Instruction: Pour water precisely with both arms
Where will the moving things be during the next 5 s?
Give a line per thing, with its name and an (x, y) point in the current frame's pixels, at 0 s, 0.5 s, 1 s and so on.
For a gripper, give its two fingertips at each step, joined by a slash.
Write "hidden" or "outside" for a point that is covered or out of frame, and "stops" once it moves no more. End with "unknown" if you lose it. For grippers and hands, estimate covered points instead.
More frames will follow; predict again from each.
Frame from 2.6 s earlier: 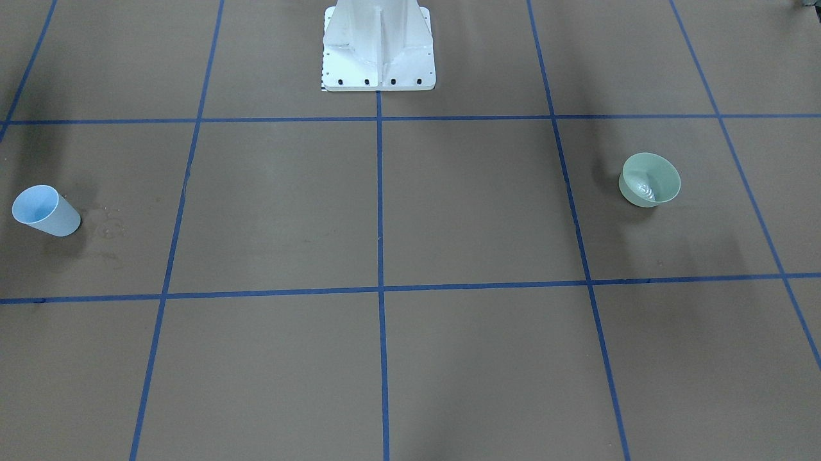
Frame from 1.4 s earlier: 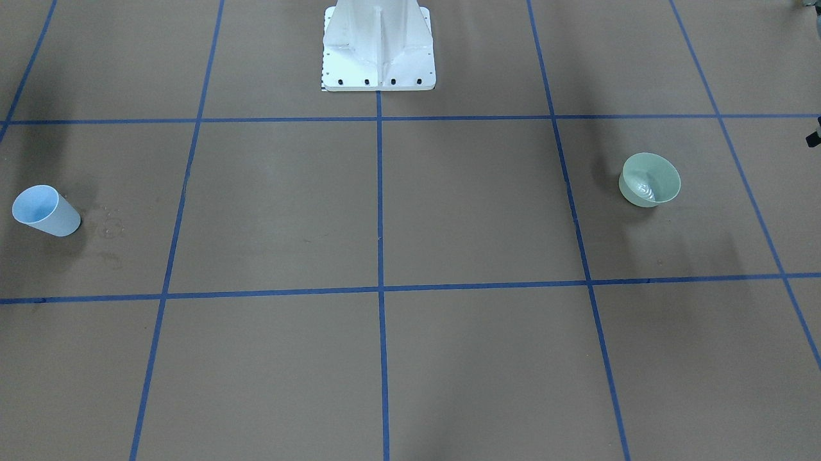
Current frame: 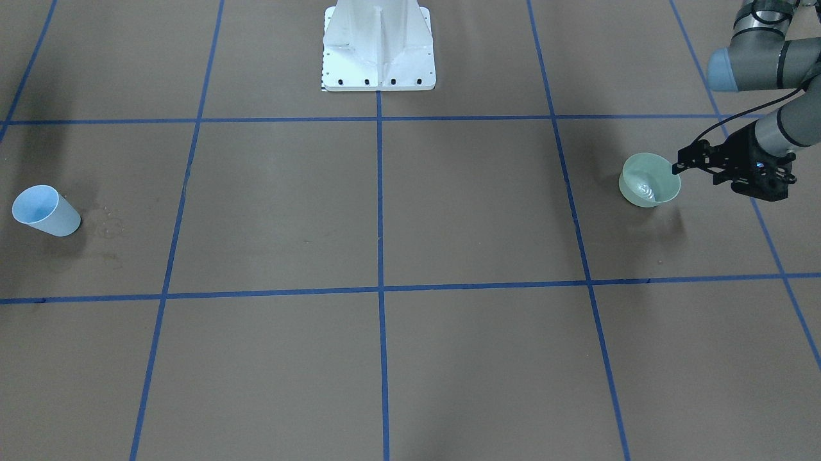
pale green bowl: (649, 179) (649, 179) (600, 189) (545, 199) (488, 212) (414, 233) (382, 241) stops
robot's left gripper: (712, 180)/(675, 170) (694, 187)/(660, 178) (675, 187)/(666, 185) (635, 199)/(634, 199) (505, 208)/(504, 208) (420, 237)/(419, 237) (408, 232)/(408, 233) (412, 235)/(403, 236) (429, 227)/(390, 229) (478, 203)/(433, 206) (496, 202)/(452, 205)
robot's right gripper: outside outside outside outside outside outside outside outside outside outside (40, 165)/outside

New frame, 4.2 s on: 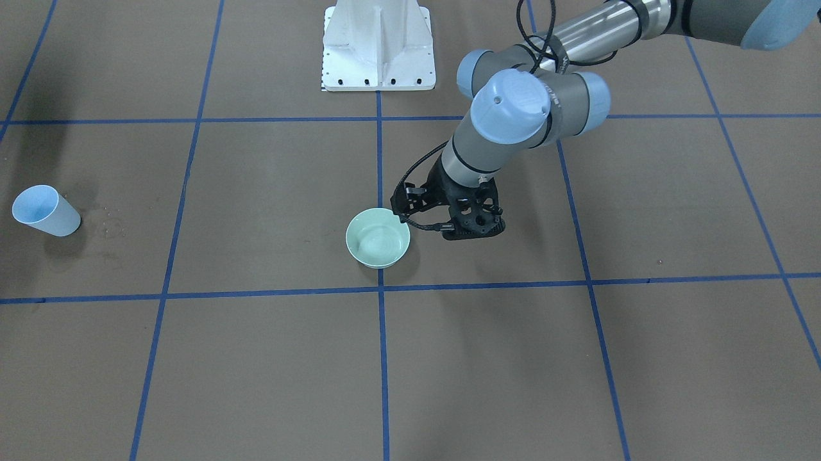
robot's left gripper: (448, 215)/(402, 218) (488, 200)/(444, 204) (497, 201)/(453, 205) (498, 199)/(454, 203) (503, 195)/(459, 199) (505, 196)/(461, 199) stops
robot's right gripper: outside (32, 159)/outside (38, 171)/outside (51, 177)/(5, 201) (72, 191)/(27, 214) (83, 201)/(39, 225) (78, 204)/(34, 227) (72, 207)/(28, 230) (72, 207)/(27, 230) (71, 206)/(27, 229) (72, 209)/(36, 228)

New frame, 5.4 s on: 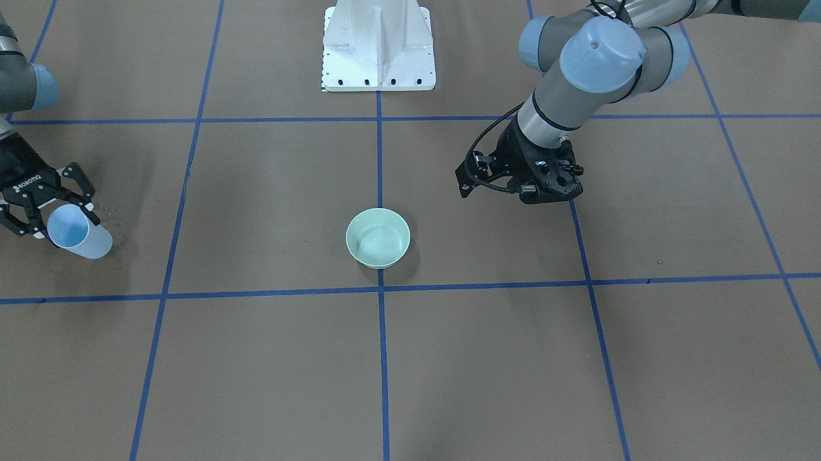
light blue cup: (80, 232) (170, 232) (260, 232) (312, 229) (327, 225) (334, 223) (339, 220) (342, 224) (342, 225) (328, 223) (304, 218)
robot's left gripper: (508, 189)/(464, 192) (552, 200)/(508, 203) (603, 217)/(559, 219) (618, 227)/(573, 229) (620, 228)/(576, 230) (621, 226)/(577, 228) (625, 223)/(582, 225) stops
robot's right gripper: (96, 224)/(62, 244) (173, 255)/(135, 275) (283, 242)/(250, 261) (330, 219)/(306, 236) (342, 223)/(327, 239) (343, 216)/(336, 230) (351, 216)/(349, 228) (352, 220)/(353, 232) (349, 223)/(351, 235) (353, 220)/(355, 231) (359, 218)/(350, 225)

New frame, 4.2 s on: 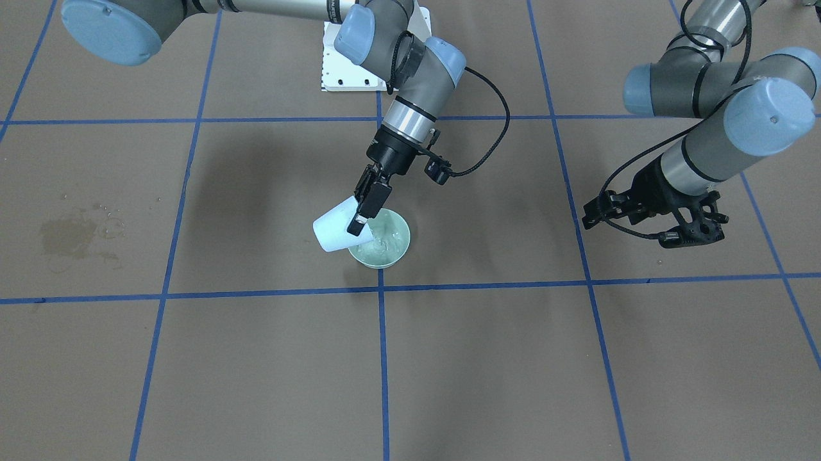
light blue cup: (341, 225) (318, 221) (294, 216) (253, 213) (166, 213) (100, 213) (69, 215) (39, 216) (37, 216) (50, 215) (51, 216)
robot's left gripper: (628, 220)/(586, 223) (628, 220)/(586, 223) (626, 220)/(583, 222) (621, 214)/(578, 215) (618, 207)/(575, 208) stops
robot's right gripper: (349, 222)/(352, 234) (357, 219)/(356, 229) (348, 215)/(330, 221) (274, 211)/(239, 218) (193, 215)/(150, 220) (113, 218)/(69, 224) (77, 221)/(40, 226) (47, 220)/(11, 224) (55, 218)/(19, 221) (68, 217)/(30, 221) (71, 218)/(30, 221)

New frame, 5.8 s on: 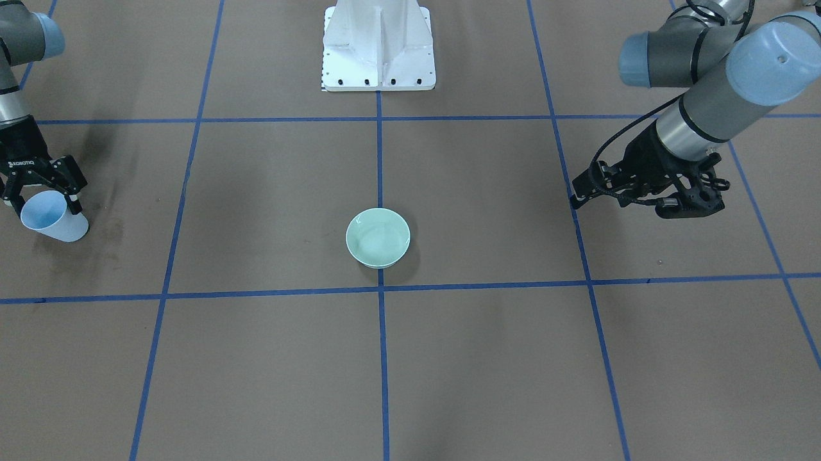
pale green bowl: (378, 238) (378, 238) (378, 238) (378, 238) (378, 238) (378, 238) (393, 234) (419, 227) (527, 207) (611, 200) (661, 202)
robot's left gripper: (617, 203)/(574, 204) (616, 203)/(573, 204) (582, 205)/(538, 208) (494, 218)/(450, 226) (449, 223)/(407, 231) (431, 224)/(395, 230) (409, 227)/(408, 227) (442, 225)/(441, 225) (556, 204)/(555, 204) (653, 200)/(652, 200) (688, 202)/(687, 202)
robot's right gripper: (76, 214)/(28, 218) (73, 206)/(23, 211) (54, 194)/(5, 201) outside outside outside outside stops

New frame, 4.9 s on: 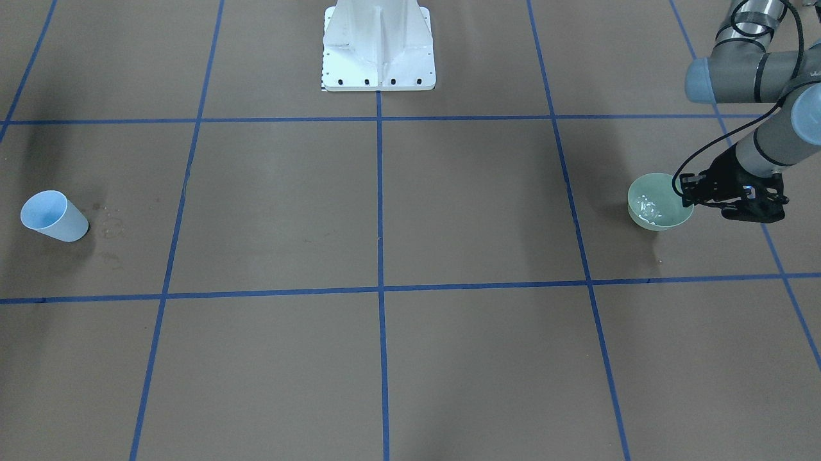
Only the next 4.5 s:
pale green bowl: (659, 202) (666, 203) (674, 203) stops
robot's left gripper: (684, 203)/(683, 203) (700, 201)/(698, 201) (747, 193)/(714, 191) outside/(795, 157) outside/(812, 148) outside/(812, 140) outside/(808, 138) outside/(802, 127) outside/(807, 127) outside/(800, 128)

